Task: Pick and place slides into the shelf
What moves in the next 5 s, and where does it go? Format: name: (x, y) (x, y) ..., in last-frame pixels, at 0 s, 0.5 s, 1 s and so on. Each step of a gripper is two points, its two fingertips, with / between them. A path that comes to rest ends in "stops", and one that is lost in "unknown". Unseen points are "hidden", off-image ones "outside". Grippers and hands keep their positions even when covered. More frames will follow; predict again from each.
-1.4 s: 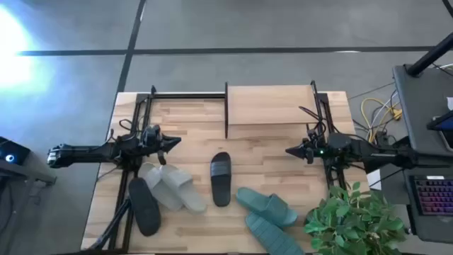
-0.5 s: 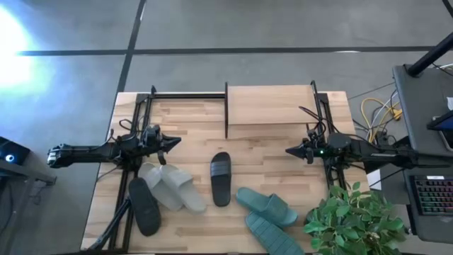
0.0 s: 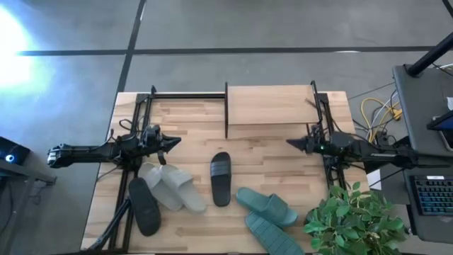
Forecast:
teal slide sandal: (267, 207) (267, 207) (267, 207) (267, 207) (267, 207) (267, 207) (268, 208) (263, 184) (254, 144) (268, 114) (287, 100)
robot's right gripper: (286, 140)/(286, 140) (290, 127)/(290, 127) (267, 163)/(267, 163) (271, 173)/(272, 172) (267, 194)/(276, 190) (266, 201)/(276, 198) (275, 208)/(285, 204) (275, 193)/(276, 193) (247, 129)/(247, 129) (269, 84)/(269, 84) (283, 85)/(283, 85)

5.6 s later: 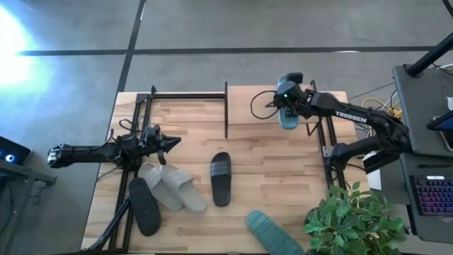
teal slide sandal: (275, 237) (275, 237) (275, 237) (275, 237) (275, 237) (275, 237) (275, 239) (269, 234) (259, 225) (245, 176) (245, 121)
robot's left gripper: (182, 140)/(182, 140) (182, 140)/(182, 140) (182, 140)/(182, 140) (182, 140)/(182, 140) (182, 140)/(182, 140) (182, 140)/(182, 140) (182, 140)/(182, 140) (182, 140)/(182, 140) (182, 140)/(182, 140) (177, 127)/(177, 127) (157, 111)/(157, 111)
robot's right gripper: (286, 90)/(286, 90) (286, 86)/(287, 78) (289, 96)/(291, 87) (283, 173)/(287, 167) (276, 218)/(280, 212) (270, 226)/(273, 220) (271, 232)/(273, 226) (270, 238)/(271, 233) (259, 227)/(260, 226) (240, 172)/(241, 169) (243, 124)/(243, 121)

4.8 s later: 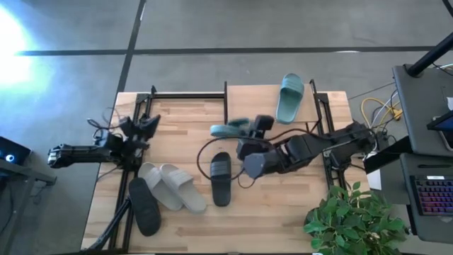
teal slide sandal: (239, 129) (255, 110) (253, 99) (253, 96) (256, 98) (258, 100) (259, 100) (260, 100) (260, 100) (267, 96) (264, 96)
robot's left gripper: (162, 116)/(162, 116) (177, 130)/(177, 130) (196, 132)/(196, 132) (205, 130)/(205, 130) (205, 121)/(205, 121) (224, 121)/(224, 121) (233, 120)/(233, 120) (235, 119)/(235, 119) (241, 118)/(241, 118) (250, 115)/(250, 115) (249, 112)/(249, 112)
robot's right gripper: (240, 133)/(241, 131) (254, 114)/(253, 112) (248, 95)/(247, 92) (249, 105)/(248, 98) (266, 106)/(268, 98) (271, 109)/(280, 104) (293, 113)/(303, 110) (297, 122)/(306, 122) (286, 106)/(290, 106) (287, 104)/(290, 104) (281, 91)/(285, 91)

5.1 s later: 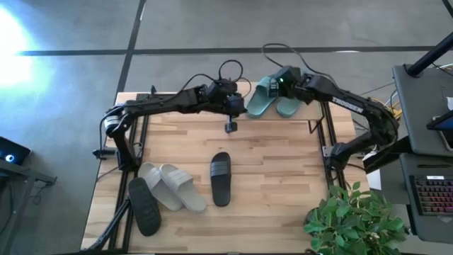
robot's left gripper: (245, 108)/(245, 108) (241, 101)/(241, 101) (250, 107)/(250, 107) (249, 108)/(249, 108) (235, 111)/(235, 111) (226, 115)/(226, 115) (213, 123)/(213, 123) (206, 126)/(206, 126) stops
robot's right gripper: (281, 89)/(284, 89) (276, 86)/(278, 85) (281, 86)/(284, 86) (293, 87)/(298, 85) (285, 97)/(290, 93) (279, 99)/(286, 102) (290, 89)/(293, 96) (298, 81)/(299, 87) (297, 79)/(298, 82) (291, 82)/(291, 82) (290, 91)/(290, 91)

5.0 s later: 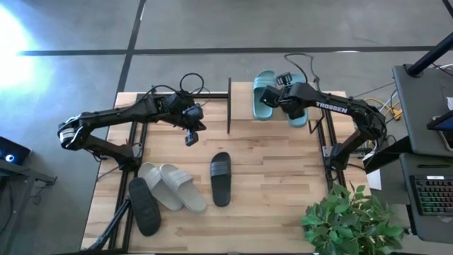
teal slide sandal: (297, 100) (294, 97) (292, 98) (292, 97) stops
robot's left gripper: (206, 128)/(206, 128) (206, 128)/(206, 128) (206, 130)/(206, 130) (210, 130)/(210, 130) (211, 131)/(211, 131) (211, 131)/(211, 131) (216, 127)/(216, 127) (234, 122)/(234, 122) (226, 129)/(226, 129) (205, 141)/(205, 141) (199, 142)/(199, 142)
robot's right gripper: (290, 91)/(290, 91) (289, 86)/(290, 88) (288, 86)/(290, 88) (289, 107)/(290, 108) (293, 114)/(294, 114) (285, 106)/(286, 106) (301, 107)/(302, 107) (300, 109)/(301, 109) (292, 112)/(293, 111) (254, 127)/(255, 126) (252, 126)/(253, 126)

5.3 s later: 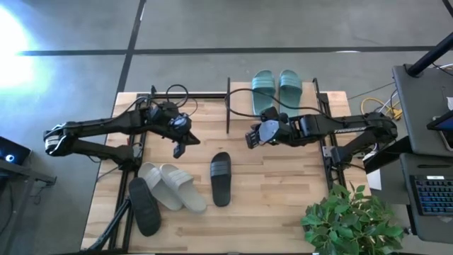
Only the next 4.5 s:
robot's left gripper: (200, 142)/(200, 142) (201, 140)/(201, 140) (201, 140)/(201, 140) (201, 140)/(201, 140) (201, 140)/(201, 140) (201, 140)/(201, 140) (201, 151)/(201, 151) (197, 159)/(197, 159) (192, 165)/(192, 165) (186, 166)/(186, 166)
robot's right gripper: (252, 127)/(253, 126) (252, 129)/(252, 128) (252, 129)/(253, 129) (252, 130)/(253, 129) (252, 131)/(253, 130) (242, 151)/(243, 151) (233, 171)/(234, 170) (233, 178)/(233, 173) (226, 175)/(226, 165) (223, 175)/(224, 165)

